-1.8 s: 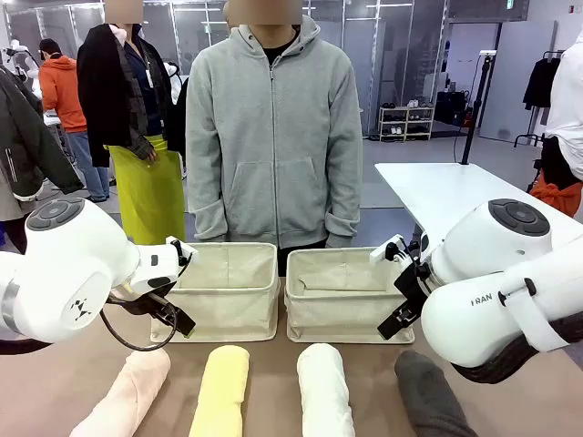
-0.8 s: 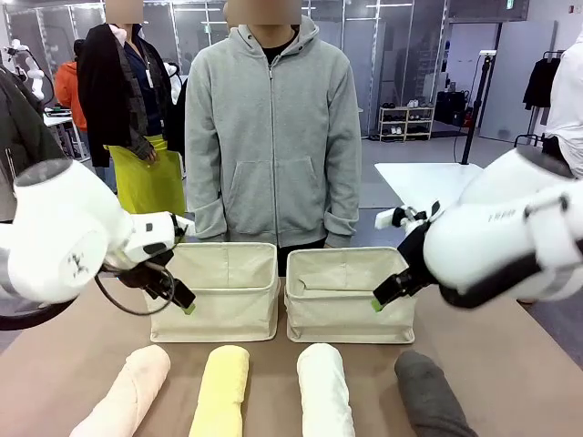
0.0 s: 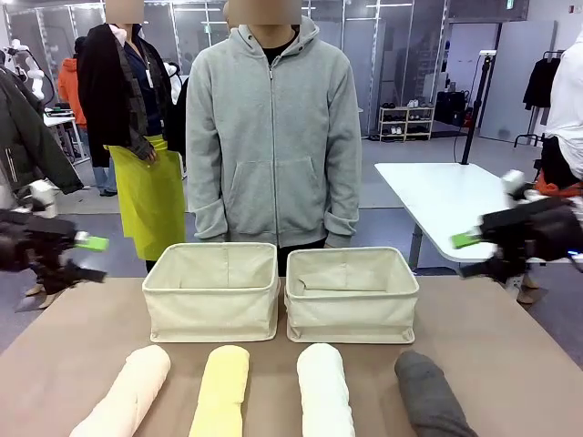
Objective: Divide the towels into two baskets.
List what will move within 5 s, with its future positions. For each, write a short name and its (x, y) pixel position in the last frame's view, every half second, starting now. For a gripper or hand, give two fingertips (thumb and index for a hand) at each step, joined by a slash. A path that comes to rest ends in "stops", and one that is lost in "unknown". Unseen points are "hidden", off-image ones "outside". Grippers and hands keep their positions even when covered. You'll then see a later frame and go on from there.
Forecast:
hand on the left: outside outside outside outside (239, 239)/(229, 252) (231, 220)/(220, 235) (231, 228)/(219, 245) (227, 228)/(214, 246) (220, 227)/(208, 247) (216, 228)/(205, 248) (215, 229)/(205, 250)
robot's left gripper: (107, 250)/(108, 277) outside outside outside outside outside outside (8, 291)/outside (56, 348)/(32, 360) (91, 362)/(60, 366) (121, 369)/(83, 370)
robot's right gripper: (455, 273)/(448, 244) outside outside outside stops

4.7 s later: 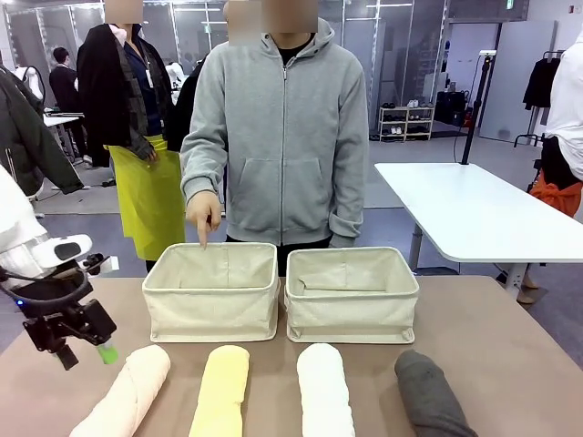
rolled peach towel: (123, 400) (123, 400) (123, 400) (130, 402) (128, 402) (115, 386) (84, 362) (59, 335) (77, 295) (178, 246) (201, 249)
hand on the left: (214, 229)/(203, 249) (215, 229)/(206, 250) (215, 229)/(205, 251) (214, 229)/(204, 252) (215, 229)/(206, 252) (216, 229)/(206, 252) (216, 229)/(206, 252) (216, 229)/(206, 253) (218, 232)/(208, 258) (220, 236)/(210, 259) outside
robot's left gripper: (107, 364)/(72, 368) (126, 376)/(89, 375) (139, 384)/(101, 383) (150, 400)/(118, 400) (148, 401)/(133, 401) (141, 381)/(125, 379) (95, 334)/(83, 329) (91, 333)/(80, 328) (108, 287)/(104, 273) (203, 242)/(204, 228) (222, 249)/(226, 237)

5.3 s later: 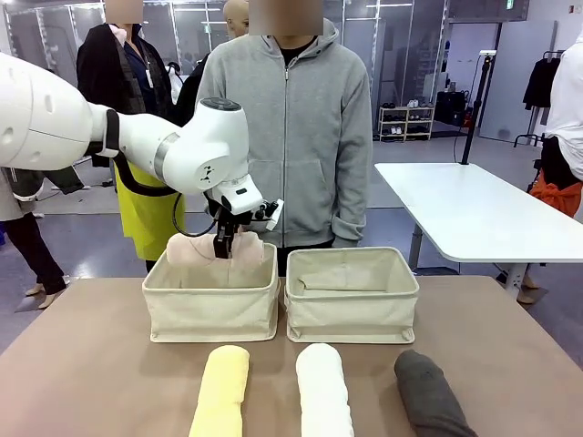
rolled peach towel: (215, 250) (218, 260) (224, 278) (230, 292) stops
hand on the left: outside outside outside outside outside outside outside outside outside (235, 249)/(228, 260) (242, 226)/(235, 241)
robot's left gripper: (228, 257)/(233, 247) (226, 268)/(235, 246) (226, 270)/(235, 247) (225, 267)/(235, 243) (226, 270)/(236, 246) (227, 264)/(234, 242) (191, 257)/(195, 243) (100, 286)/(114, 288) (10, 318)/(23, 335) outside outside/(4, 358)

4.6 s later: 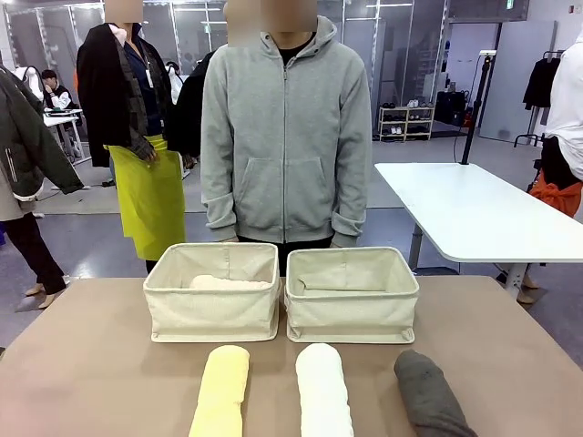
rolled yellow towel: (220, 400) (220, 400) (220, 400) (220, 400) (220, 400) (220, 400) (220, 400) (220, 400) (222, 400) (204, 379) (169, 366)
hand on the left: (237, 248)/(230, 259) (243, 220)/(236, 237) (239, 228)/(227, 247) (231, 231)/(219, 251) (221, 230)/(209, 252) (217, 232)/(205, 255) (217, 233)/(206, 259) (219, 233)/(208, 259) (218, 235)/(207, 261) stops
robot's left gripper: outside/(0, 359) outside/(4, 358) outside/(4, 358) (41, 329)/(39, 352) (134, 320)/(112, 343) (194, 334)/(160, 348) (221, 374)/(182, 385) (240, 391)/(200, 403) (245, 403)/(218, 411) (242, 399)/(223, 405) (200, 354)/(187, 355)

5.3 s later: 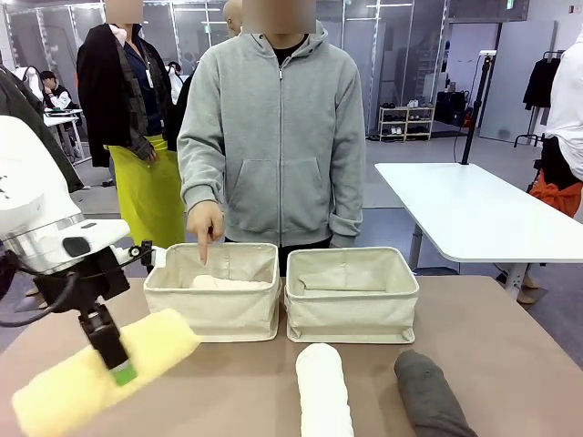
rolled yellow towel: (106, 374) (124, 339) (122, 314) (168, 250) (203, 258) (213, 272) (213, 289) hidden hidden hidden hidden
hand on the left: (215, 239)/(204, 265) (214, 239)/(203, 265) (213, 237)/(201, 263) (215, 227)/(202, 249) outside outside outside outside outside outside outside
robot's left gripper: (133, 382)/(128, 373) (141, 351)/(144, 335) (137, 331)/(144, 313) (182, 260)/(189, 246) (209, 268)/(214, 257) (218, 286)/(225, 268) (213, 289)/(223, 266) (213, 285)/(224, 259) (215, 288)/(225, 262) (216, 286)/(224, 262) (169, 254)/(174, 242)

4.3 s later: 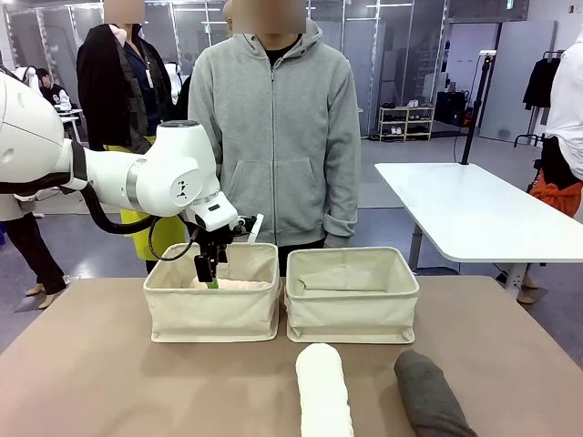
hand on the left: outside outside outside outside outside outside (232, 230)/(216, 249) (232, 230)/(216, 250) (227, 227)/(211, 247) (222, 226)/(208, 247) (219, 226)/(207, 248)
robot's left gripper: (215, 287)/(225, 262) (203, 267)/(209, 249) (102, 264)/(110, 262) outside outside stops
robot's right gripper: outside outside outside outside outside outside outside (556, 304)/(535, 269) (502, 342)/(466, 320) (473, 360)/(432, 345) (456, 371)/(413, 364)

